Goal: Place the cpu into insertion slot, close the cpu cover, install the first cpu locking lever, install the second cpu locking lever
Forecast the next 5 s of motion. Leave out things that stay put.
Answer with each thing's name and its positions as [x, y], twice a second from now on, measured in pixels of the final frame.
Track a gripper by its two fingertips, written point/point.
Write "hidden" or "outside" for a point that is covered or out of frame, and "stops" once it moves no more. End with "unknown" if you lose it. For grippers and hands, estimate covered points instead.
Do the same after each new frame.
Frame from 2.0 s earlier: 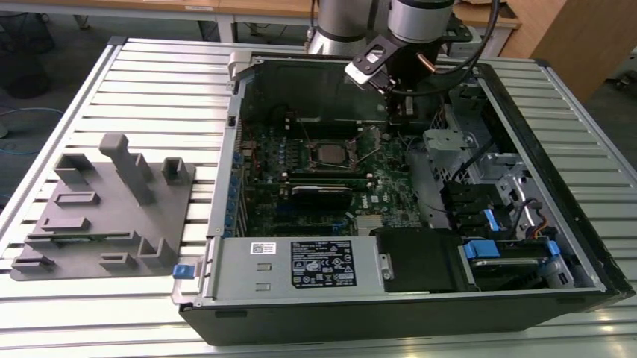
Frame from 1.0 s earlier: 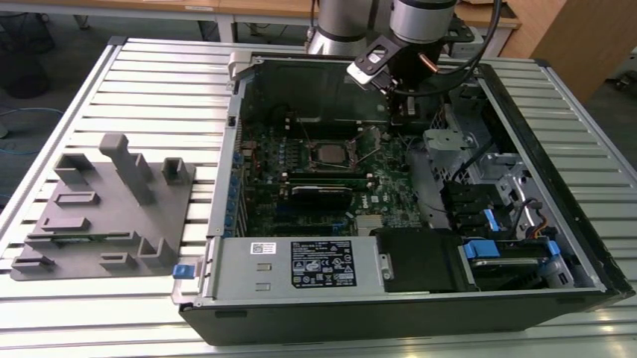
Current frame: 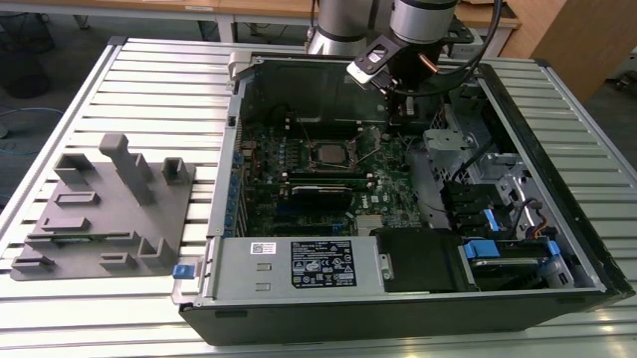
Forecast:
gripper: [389, 140]/[389, 140] [389, 140]/[389, 140] [389, 140]/[389, 140] [388, 140]/[388, 140] [388, 141]/[388, 141] [387, 144]/[387, 144] [387, 145]/[386, 145] [386, 147]/[386, 147] [386, 147]/[386, 147] [384, 147]/[384, 147] [379, 147]/[379, 147]

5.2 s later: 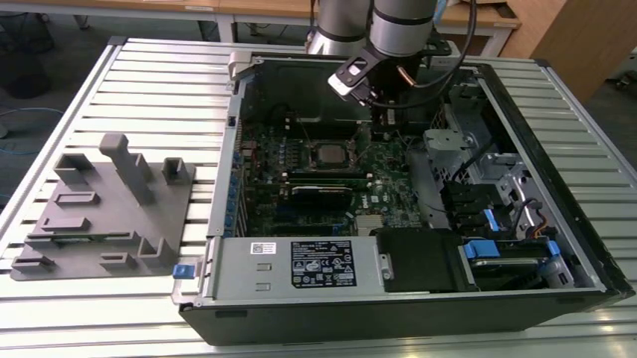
metal cpu cover: [358, 143] [342, 148] [331, 153] stops
gripper: [375, 147]/[375, 147] [362, 147]/[361, 147] [357, 147]/[357, 147] [357, 147]/[357, 147] [356, 148]/[356, 147] [354, 148]/[354, 147] [354, 148]/[354, 147] [354, 148]/[354, 147] [349, 148]/[349, 148] [345, 149]/[345, 149] [341, 151]/[341, 151]

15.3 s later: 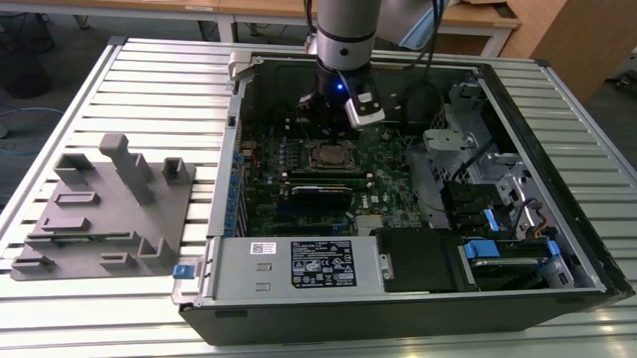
gripper: [333, 149]/[333, 149] [333, 149]/[333, 149] [333, 150]/[333, 150] [333, 152]/[333, 152] [332, 154]/[332, 154] [327, 155]/[327, 155] [324, 157]/[324, 157] [324, 158]/[323, 158] [322, 158]/[322, 158] stops

